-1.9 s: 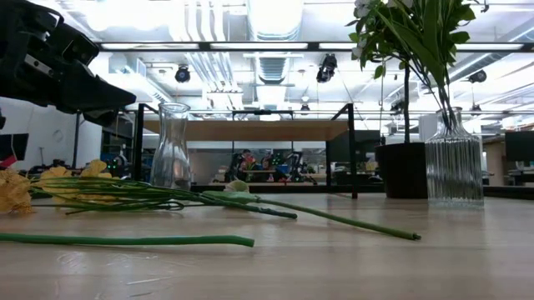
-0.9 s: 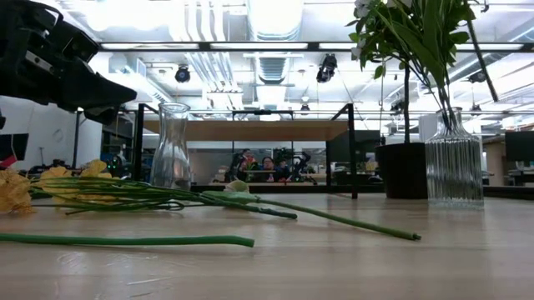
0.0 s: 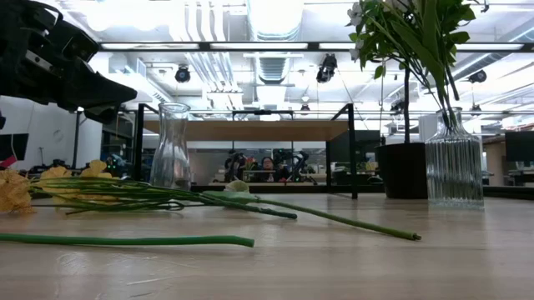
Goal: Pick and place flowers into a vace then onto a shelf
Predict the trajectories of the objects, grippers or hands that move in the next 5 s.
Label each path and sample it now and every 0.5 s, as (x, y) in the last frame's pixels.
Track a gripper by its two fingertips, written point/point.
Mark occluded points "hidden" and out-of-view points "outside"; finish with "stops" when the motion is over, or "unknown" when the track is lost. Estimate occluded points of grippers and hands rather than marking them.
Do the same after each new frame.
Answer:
white flower bunch: (424, 23) (414, 29) (413, 33) (413, 36) (413, 37) (413, 38) (413, 41) (413, 43) (417, 52) (414, 57) (421, 60)
robot's right gripper: outside outside outside outside outside outside outside outside (417, 8)/(417, 8) (418, 14)/(418, 15) outside/(429, 1)

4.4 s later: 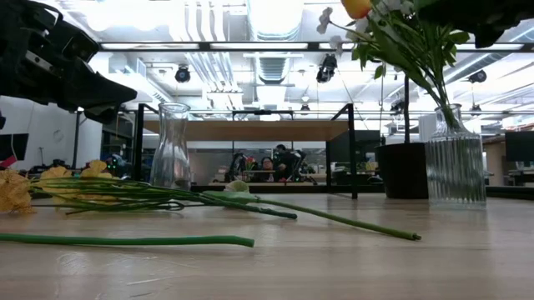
white flower bunch: (413, 57) (420, 60) (423, 60) stops
robot's right gripper: (418, 16)/(418, 16) outside/(426, 4) outside outside outside outside outside outside outside outside outside

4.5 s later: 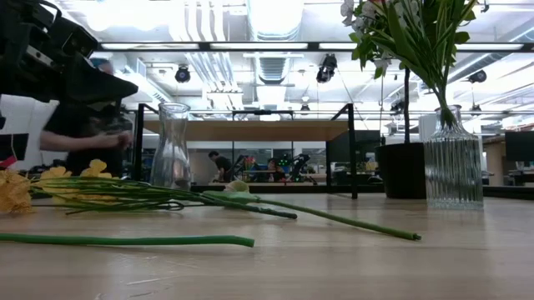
robot's left gripper: (133, 95)/(133, 95) (133, 94)/(133, 94) (135, 87)/(135, 87) (138, 75)/(138, 75) (138, 73)/(138, 73) (138, 73)/(138, 73) (138, 74)/(138, 74) (139, 83)/(136, 80) (146, 52)/(138, 41) (152, 17)/outside (177, 45)/(176, 24)
robot's right gripper: outside outside outside outside outside (500, 38)/(492, 41) (525, 17)/(515, 21) stops

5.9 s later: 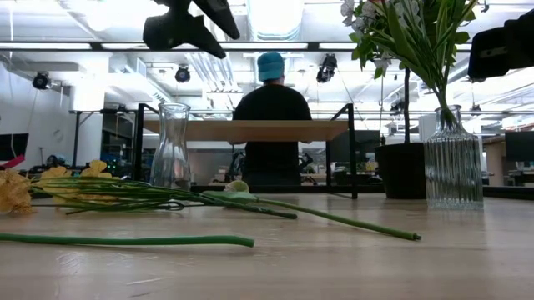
pink tulip: (288, 207) (288, 207) (288, 207) (288, 207) (288, 207) (288, 207) (287, 208) (287, 210) (258, 208) (222, 205) (199, 185)
yellow flower bunch: (121, 193) (121, 193) (121, 193) (121, 193) (121, 193) (121, 193) (121, 193) (121, 193) (106, 193) (86, 192) (71, 192)
thick green flower stem: (125, 241) (125, 241) (125, 241) (125, 241) (125, 241) (125, 241) (125, 241) (125, 241) (106, 237) (82, 232) (61, 229)
robot's left gripper: (218, 53)/(228, 38) (238, 85)/(254, 72) (244, 103)/(263, 92) (241, 127)/(261, 119) (235, 157)/(257, 150) (231, 163)/(254, 157) (225, 188)/(248, 182) (221, 197)/(245, 193) (223, 196)/(240, 195) (236, 192)/(237, 192) (270, 164)/(270, 164)

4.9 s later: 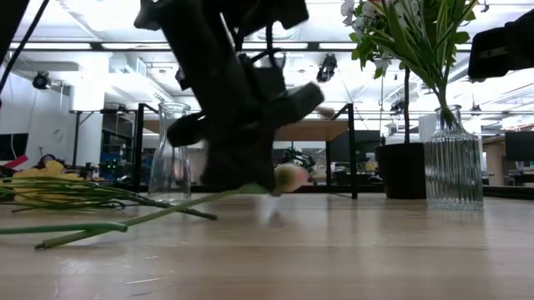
pink tulip: (194, 203) (223, 113) (242, 32) (187, 20) (199, 33) (187, 44) (182, 55) (184, 68) (183, 89) (183, 102) (184, 105)
thick green flower stem: (63, 227) (57, 234) (53, 239) stops
robot's left gripper: (264, 173)/(264, 173) (291, 79)/(292, 79) (283, 15)/(283, 15) outside outside outside (197, 10)/(197, 10) (192, 41)/(194, 36) (187, 59)/(192, 45) (176, 70)/(180, 54) (172, 76)/(175, 43)

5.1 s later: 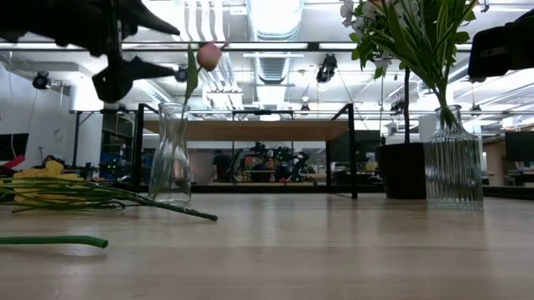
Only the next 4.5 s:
yellow flower bunch: (71, 192) (71, 192) (71, 192) (71, 192) (71, 194) (71, 196) (62, 196) (46, 194) stops
robot's left gripper: (173, 67)/(176, 33) (147, 77)/(171, 51) (111, 67)/(151, 64) (65, 111)/(115, 117) (60, 156)/(110, 161) (72, 191)/(120, 192) (65, 187)/(103, 197) (26, 163)/(65, 174) (14, 174)/(61, 182) (24, 196)/(49, 201)

